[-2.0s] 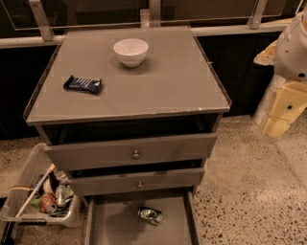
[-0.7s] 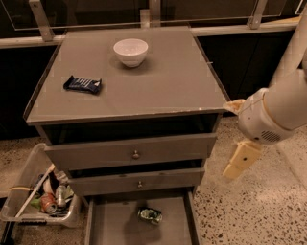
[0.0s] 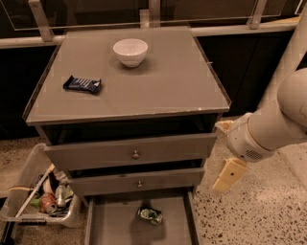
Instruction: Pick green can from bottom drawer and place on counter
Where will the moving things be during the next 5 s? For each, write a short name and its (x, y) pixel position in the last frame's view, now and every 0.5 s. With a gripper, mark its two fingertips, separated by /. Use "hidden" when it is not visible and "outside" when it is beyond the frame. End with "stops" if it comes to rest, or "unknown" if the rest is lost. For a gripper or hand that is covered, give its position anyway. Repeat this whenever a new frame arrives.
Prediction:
robot gripper: (215, 124)/(214, 190) (210, 133)/(207, 197) (200, 153)/(192, 212) (195, 168)/(184, 221) (192, 177)/(179, 227) (188, 179)/(176, 231) (181, 185)/(172, 238) (179, 188)/(171, 240) (177, 190)/(171, 241) (177, 196)/(174, 243) (177, 204)/(175, 243)

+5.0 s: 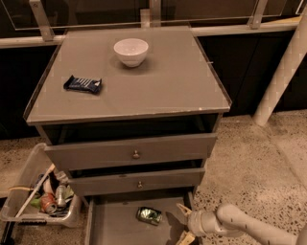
robot gripper: (177, 204)/(175, 243) (180, 198)/(177, 242) (179, 197)/(175, 240) (176, 194)/(172, 235) (174, 192)/(169, 233) (167, 196)/(163, 236) (161, 198)/(159, 238) (156, 198)/(155, 240) (153, 199)/(152, 239) (155, 200)/(151, 234) (155, 203)/(151, 230)

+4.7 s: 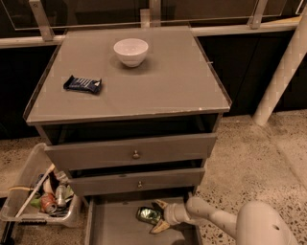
green can: (150, 215) (150, 215) (150, 215) (151, 214) (155, 216) (164, 216) (172, 215) (181, 206) (184, 200) (185, 195) (180, 193)
robot gripper: (155, 200)/(151, 233) (154, 204)/(151, 228) (153, 208)/(150, 224) (154, 206)/(151, 223) (158, 207)/(156, 225) (166, 207)/(165, 226) (174, 206)/(173, 226) (183, 197)/(182, 217) (185, 190)/(186, 212) (186, 185)/(187, 208) (181, 181)/(185, 205)

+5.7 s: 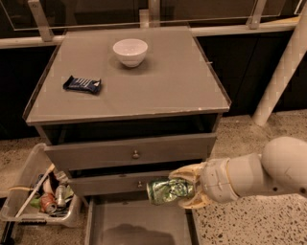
green can: (171, 190) (166, 160) (174, 123) (174, 120) (177, 104) (180, 83) (179, 72) (178, 70) (178, 74) (175, 76) (175, 76)
robot gripper: (169, 176)/(179, 203) (165, 144)/(175, 176) (173, 106)/(179, 141) (174, 102)/(179, 136) (178, 88)/(181, 120) (183, 69)/(182, 97) (184, 59)/(180, 85) (184, 58)/(179, 81) (184, 63)/(177, 85) (181, 65)/(175, 85) (180, 65)/(175, 86)

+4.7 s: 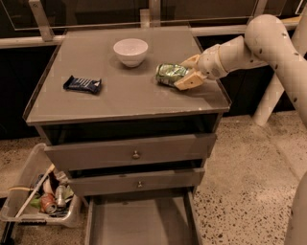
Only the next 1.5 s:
robot gripper: (180, 65)/(175, 86) (180, 65)/(175, 86) (180, 65)/(175, 86) (186, 57)/(179, 97)

